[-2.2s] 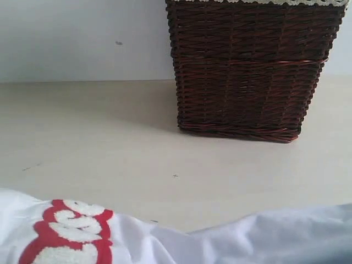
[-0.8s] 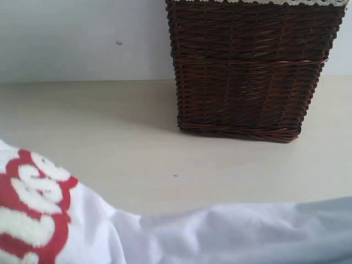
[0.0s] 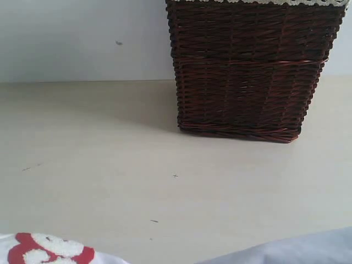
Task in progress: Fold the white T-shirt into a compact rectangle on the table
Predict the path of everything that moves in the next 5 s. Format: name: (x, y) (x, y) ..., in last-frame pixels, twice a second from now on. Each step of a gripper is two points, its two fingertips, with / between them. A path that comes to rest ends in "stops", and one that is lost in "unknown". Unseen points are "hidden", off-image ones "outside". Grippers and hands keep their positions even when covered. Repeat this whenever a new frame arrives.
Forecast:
white T-shirt with red lettering: (187, 255) (166, 258) (176, 234) (176, 189) (177, 161) (181, 202) (176, 218) (179, 226) (178, 214) (177, 196) (179, 189)
robot's left gripper: outside outside outside outside outside outside outside outside outside outside (11, 149)/(15, 150)

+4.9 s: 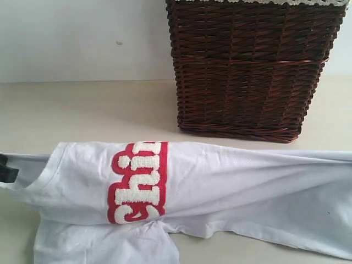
white T-shirt with red lettering: (179, 195) (172, 181) (163, 172) (155, 163) (184, 234) (184, 234) (348, 262) (213, 256) (175, 233) (169, 218) (173, 211)
robot's left gripper: (6, 153)/(10, 154) (28, 105)/(32, 106) outside outside outside outside outside outside outside outside outside/(2, 150)

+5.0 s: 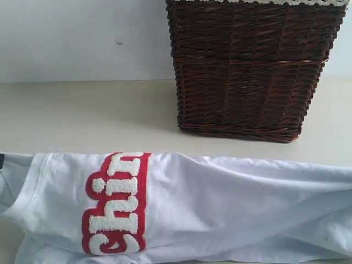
white T-shirt with red lettering: (173, 210) (167, 210) (152, 206) (147, 205) (147, 205) (147, 205) (147, 205) (147, 205) (147, 205) (150, 203) (159, 195)
robot's left gripper: outside/(3, 151) outside/(9, 151) outside/(11, 121) outside outside outside outside outside stops
robot's right gripper: outside outside outside outside outside outside outside outside (311, 159)/(311, 159) (294, 169)/(294, 168) (298, 135)/(300, 134)

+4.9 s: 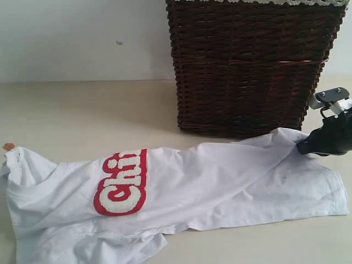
white T-shirt with red lettering: (159, 195) (159, 195) (173, 201) (185, 207) (186, 205) stops
robot's right gripper: (298, 140)/(298, 140) (326, 183)/(326, 182) (335, 219)/(335, 219) (320, 191)/(320, 191) (310, 161)/(310, 161) (345, 54)/(345, 54) (345, 95)/(345, 95) outside outside outside outside

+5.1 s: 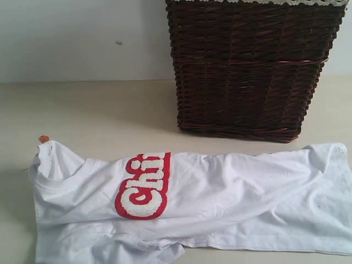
robot's left gripper: outside outside outside outside (39, 200)/(42, 201) (47, 213)/(50, 214) (72, 183)/(74, 187) (98, 171)/(100, 174) (109, 163)/(111, 165) (113, 139)/(114, 141) (92, 174)/(92, 174)

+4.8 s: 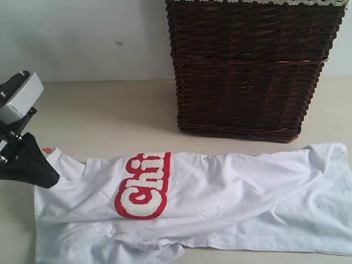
white T-shirt with red lettering: (188, 204) (188, 204) (188, 204) (188, 204) (189, 207) (189, 207) (187, 201) (180, 194) stops
robot's left gripper: (66, 169)/(65, 169) outside outside outside outside (108, 215)/(105, 229) (128, 169)/(128, 170) (119, 131)/(119, 132) (95, 210)/(95, 210) (68, 248)/(61, 263) outside

